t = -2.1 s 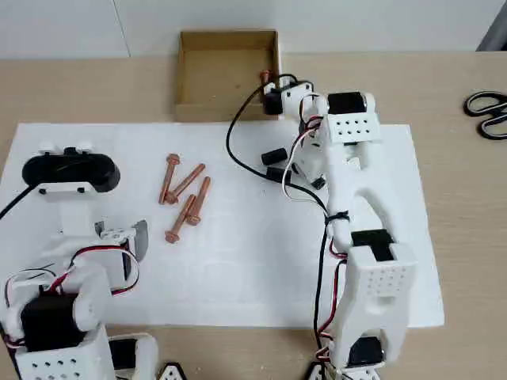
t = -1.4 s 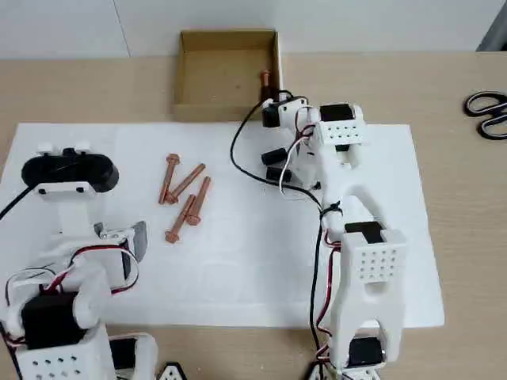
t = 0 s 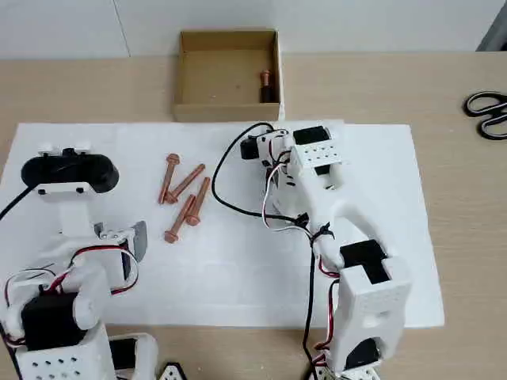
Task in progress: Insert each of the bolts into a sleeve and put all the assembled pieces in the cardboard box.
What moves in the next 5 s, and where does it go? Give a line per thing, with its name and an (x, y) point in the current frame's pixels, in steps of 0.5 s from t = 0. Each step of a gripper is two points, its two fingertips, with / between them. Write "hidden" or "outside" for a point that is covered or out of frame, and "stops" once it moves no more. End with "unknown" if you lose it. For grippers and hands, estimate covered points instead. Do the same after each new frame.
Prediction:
copper bolt: (169, 179) (169, 179) (169, 179) (169, 179) (169, 179) (169, 179) (169, 179) (169, 178) (164, 164) (152, 131) (163, 97)
left gripper: (100, 224)/(143, 222) (100, 224)/(143, 222) (100, 224)/(143, 222) (99, 221)/(143, 219) (127, 194)/(160, 204) (156, 177)/(181, 181) (163, 171)/(183, 174) (166, 169)/(180, 172) (161, 155)/(173, 158) (147, 121)/(159, 123) (156, 92)/(169, 93)
right gripper: (288, 179)/(298, 199) (288, 179)/(298, 199) (288, 183)/(294, 197) (288, 182)/(294, 196) (299, 177)/(307, 192) (297, 180)/(305, 195) (297, 180)/(305, 196) (297, 180)/(305, 196) (297, 180)/(305, 196) (301, 177)/(312, 189) (313, 192)/(332, 192)

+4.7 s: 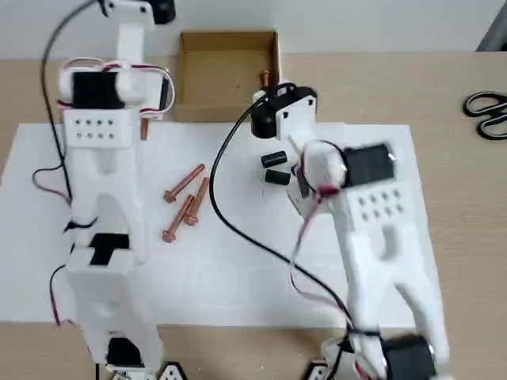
copper bolt: (146, 116) (174, 85) (199, 112) (251, 133) (263, 158) (274, 164) (283, 168) (280, 168) (281, 178) (280, 199) (281, 213)
black sleeve: hidden (332, 203) (311, 210) (295, 211) (285, 215) (285, 219) (286, 221) (285, 221) (286, 221) (282, 223) (280, 223)
left gripper: (141, 106)/(153, 107) (166, 82)/(180, 84) (191, 108)/(209, 110) (242, 126)/(262, 130) (253, 153)/(273, 157) (265, 159)/(285, 164) (273, 163)/(293, 169) (270, 164)/(290, 169) (272, 174)/(290, 179) (271, 196)/(289, 202) (259, 204)/(295, 241)
right gripper: (303, 176)/(316, 186) (320, 203)/(342, 196) (302, 209)/(321, 203) (284, 215)/(305, 207) (273, 219)/(295, 211) (274, 224)/(295, 215) (275, 226)/(295, 217) (274, 226)/(295, 217) (275, 226)/(296, 217) (273, 227)/(293, 219) (272, 227)/(292, 219)

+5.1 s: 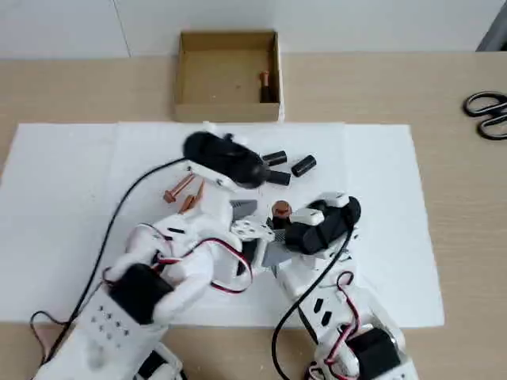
copper bolt: (281, 215) hidden hidden hidden hidden hidden (246, 85) stops
black sleeve: (280, 222) (307, 209) (272, 101) hidden hidden hidden (250, 94) stops
left gripper: (256, 204)/(297, 249) (186, 181)/(252, 196) (147, 180)/(215, 181) (134, 187)/(201, 184) (137, 199)/(205, 199) (141, 212)/(208, 215) (153, 220)/(210, 220) stops
right gripper: (272, 227)/(292, 218) (295, 207)/(316, 201) (263, 103)/(282, 97) (248, 67)/(266, 61) (244, 75)/(263, 69) (239, 84)/(260, 78) (250, 34)/(276, 26) (266, 8)/(298, 3) (301, 11)/(338, 4) (307, 51)/(338, 51) (305, 99)/(328, 109)

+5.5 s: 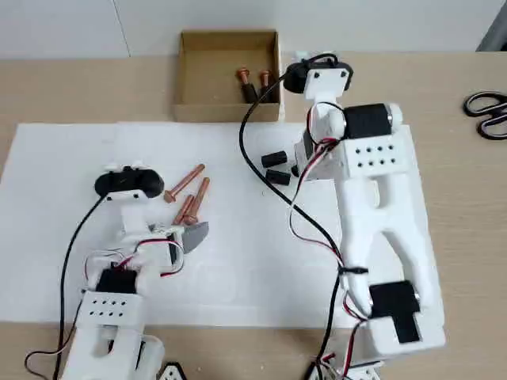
left gripper: (154, 223)/(208, 223) (98, 214)/(165, 208) (93, 221)/(159, 216) (93, 221)/(159, 216) (93, 221)/(159, 216) (93, 221)/(159, 216) (93, 221)/(159, 216) (95, 222)/(161, 218) (95, 222)/(160, 218) (95, 222)/(161, 221) (115, 218)/(172, 220)
right gripper: (303, 146)/(317, 167) (278, 151)/(295, 169) (269, 158)/(286, 175) (265, 158)/(281, 174) (268, 160)/(283, 177) (276, 163)/(287, 183) (284, 167)/(292, 189) (278, 170)/(283, 191) (278, 171)/(281, 185) (279, 171)/(282, 185) (284, 171)/(288, 186)

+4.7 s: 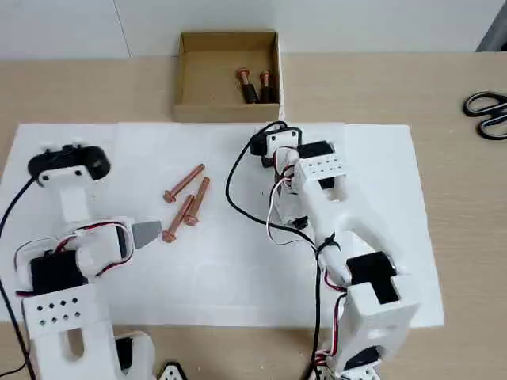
copper bolt: (199, 202) (199, 202) (199, 202) (200, 202) (206, 203) (209, 201) (214, 196) (224, 194) (231, 193) stops
left gripper: (95, 222)/(161, 222) (128, 215)/(179, 219) (161, 209)/(198, 215) (189, 204)/(212, 212) (196, 208)/(213, 214) (200, 208)/(212, 213) (205, 198)/(211, 206) (216, 190)/(216, 200) (222, 174)/(229, 186) (219, 141)/(243, 158) (196, 87)/(243, 97)
right gripper: (279, 171)/(282, 185) (288, 172)/(292, 186) (296, 172)/(301, 187) (303, 173)/(309, 188) (303, 173)/(309, 188) (305, 171)/(311, 186) (339, 169)/(351, 176) (379, 171)/(400, 168) stops

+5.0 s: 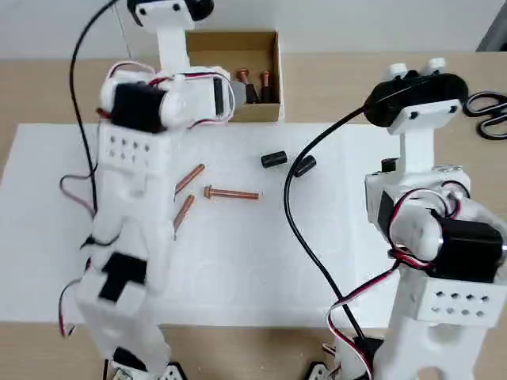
copper bolt: (231, 193) (231, 193) (231, 193) (231, 193) (231, 196) (228, 204) (225, 207) stops
black sleeve: (390, 167) (386, 166) (378, 166) stops
left gripper: (196, 87)/(243, 97) (196, 179)/(223, 161) (204, 199)/(224, 181) (209, 203)/(222, 186) (214, 201)/(219, 189) (216, 203)/(223, 195) (209, 203)/(218, 197) (207, 204)/(217, 197) (206, 206)/(217, 196) (206, 207)/(218, 196) (211, 207)/(222, 198)
right gripper: (379, 173)/(401, 169) (375, 173)/(397, 169) (368, 173)/(389, 169) stops

